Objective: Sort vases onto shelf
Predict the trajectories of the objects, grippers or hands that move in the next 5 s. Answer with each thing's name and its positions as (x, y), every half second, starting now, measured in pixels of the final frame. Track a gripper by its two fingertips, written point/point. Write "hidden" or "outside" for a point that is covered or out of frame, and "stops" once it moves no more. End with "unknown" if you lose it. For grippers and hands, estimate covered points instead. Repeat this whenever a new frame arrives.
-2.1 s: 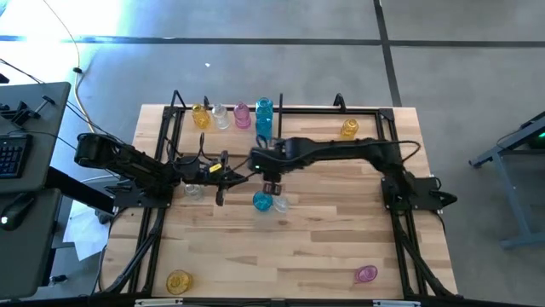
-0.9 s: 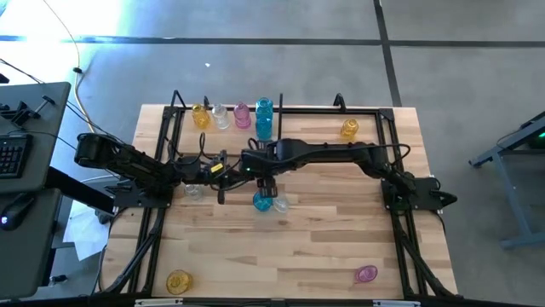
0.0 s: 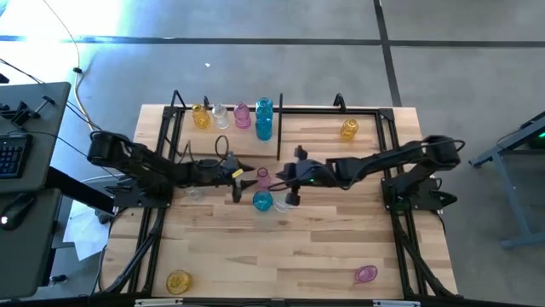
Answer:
pink glass vase: (263, 179) (263, 179) (263, 179) (264, 177) (269, 168) (275, 166) (277, 165) (276, 165) (272, 167) (268, 172) (266, 177)
robot's left gripper: (255, 169)/(258, 181) (262, 167)/(265, 180) (263, 167)/(265, 176) (265, 167)/(267, 174) (265, 169)/(266, 176) (261, 176)/(262, 177) (261, 176)/(261, 176) (261, 176)/(261, 176) (261, 177)/(261, 177) stops
robot's right gripper: (276, 176)/(276, 176) (277, 176)/(277, 176) (276, 176)/(277, 175) (273, 173)/(273, 173) (274, 174)/(274, 174) (295, 173)/(298, 170) (293, 163)/(297, 159) (285, 165)/(289, 161) (285, 163)/(285, 162) (280, 169)/(280, 169) (269, 172)/(269, 172)

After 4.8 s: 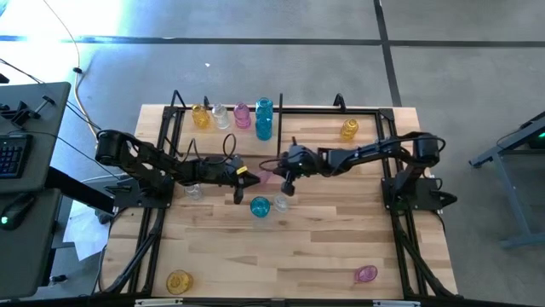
pink glass vase: (266, 175) (267, 181) (268, 186) (269, 186) (268, 185) (263, 180) (249, 153) (241, 131) stops
robot's left gripper: (260, 180)/(260, 181) (259, 175)/(260, 183) (260, 174)/(262, 183) (268, 175)/(270, 184) (273, 176)/(274, 182) (268, 171)/(269, 177) (245, 134)/(249, 139) (243, 121)/(247, 125) (242, 119)/(248, 123) stops
robot's right gripper: (274, 172)/(274, 172) (267, 173)/(267, 173) (266, 176)/(266, 176) (265, 179)/(265, 179) (265, 178)/(265, 178) (262, 176)/(262, 176) (269, 172)/(269, 172) stops

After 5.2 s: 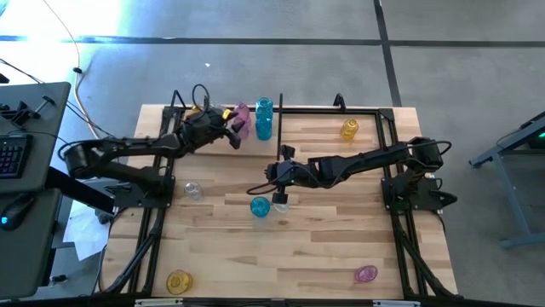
robot's left gripper: (239, 113)/(246, 121) (236, 122)/(241, 127) (239, 142)/(239, 142) (241, 139)/(241, 139) (240, 136)/(240, 136) (245, 149)/(245, 149) (246, 169)/(246, 169) (248, 183)/(248, 183) (245, 187)/(245, 187) (216, 181)/(216, 182) (192, 189)/(195, 196)
robot's right gripper: (265, 173)/(265, 173) (265, 173)/(265, 173) (266, 175)/(266, 175) (266, 175)/(266, 175) (267, 175)/(267, 175) (270, 177)/(270, 177) (272, 190)/(272, 190) (277, 191)/(277, 191) (277, 180)/(277, 180) (275, 163)/(275, 163) (276, 166)/(276, 166)

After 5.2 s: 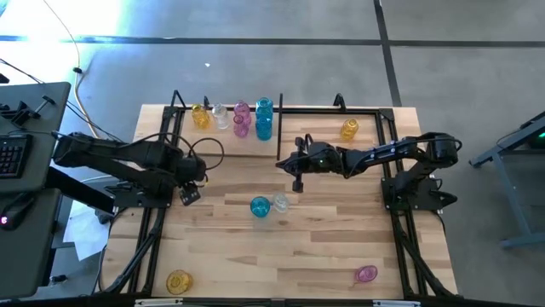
clear glass vase: (194, 191) (194, 191) (194, 191) (196, 189) (207, 166) (217, 141) (220, 135) stops
robot's left gripper: (188, 179)/(193, 190) (187, 179)/(193, 190) (187, 181)/(192, 190) (191, 181)/(194, 188) (201, 158)/(204, 165) (213, 132)/(216, 139) (215, 131)/(218, 139) (214, 127)/(217, 136) (215, 126)/(219, 135) (218, 116)/(223, 127) (225, 130)/(228, 135)

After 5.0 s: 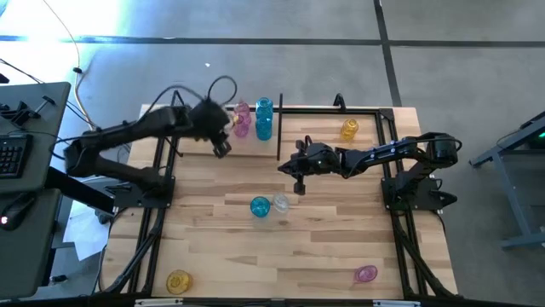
clear glass vase: (220, 134) (220, 134) (220, 134) (220, 134) (220, 132) (220, 128) (221, 126) stops
robot's left gripper: (225, 127)/(228, 133) (224, 145)/(224, 146) (217, 143)/(217, 143) (219, 146)/(219, 146) (221, 142)/(221, 142) (219, 137)/(219, 137) (218, 135)/(218, 135) (223, 140)/(223, 140) (221, 136)/(221, 136) (220, 133)/(220, 133) (216, 138)/(216, 138)

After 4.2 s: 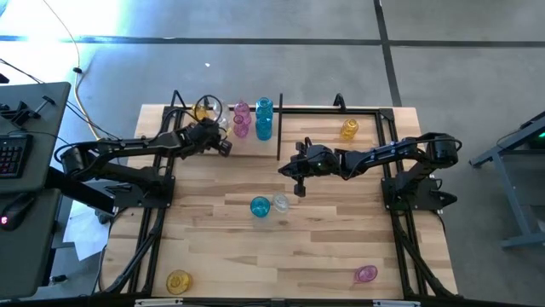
yellow glass vase: (179, 281) (179, 281) (179, 281) (179, 281) (179, 281) (179, 281) (180, 281) (182, 280) (194, 251) (205, 206) (204, 163)
robot's left gripper: (221, 135)/(221, 135) (219, 134)/(219, 134) (220, 141)/(220, 141) (230, 192)/(230, 192) (203, 224)/(203, 226) (186, 260)/(187, 269) (177, 272)/(178, 282) (177, 271)/(178, 279) (189, 249)/(189, 251) (207, 189)/(207, 191) (198, 150)/(199, 151)

